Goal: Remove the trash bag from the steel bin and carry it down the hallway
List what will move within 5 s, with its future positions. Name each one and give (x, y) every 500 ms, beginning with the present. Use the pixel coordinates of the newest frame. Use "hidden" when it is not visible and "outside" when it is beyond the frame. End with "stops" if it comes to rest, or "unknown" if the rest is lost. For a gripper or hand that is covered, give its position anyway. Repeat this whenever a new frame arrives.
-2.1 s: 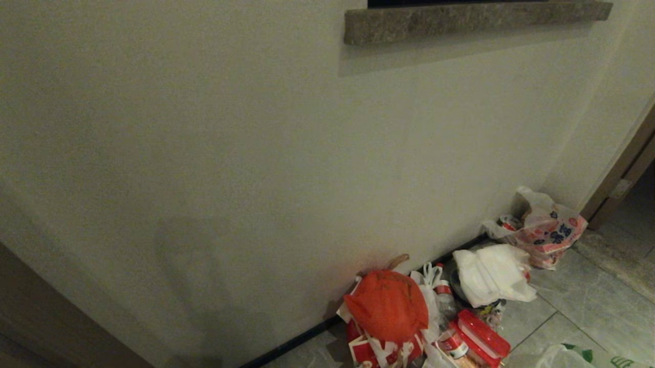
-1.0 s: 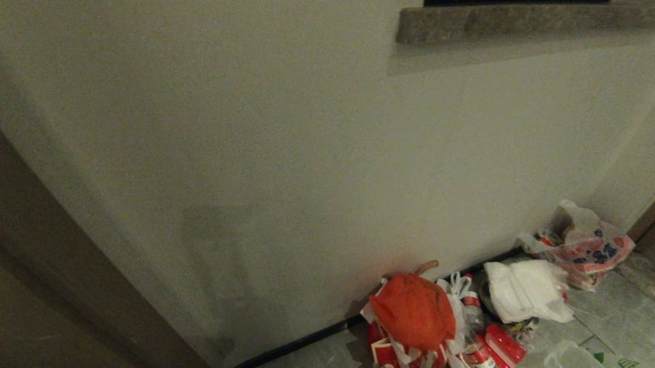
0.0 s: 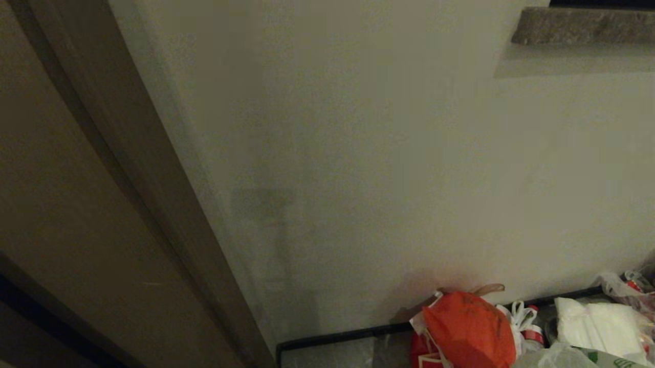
white plastic trash bag with green print: (574, 358) (573, 359) (568, 358) (567, 354) (597, 323) (574, 311) (462, 339) (397, 362) stops

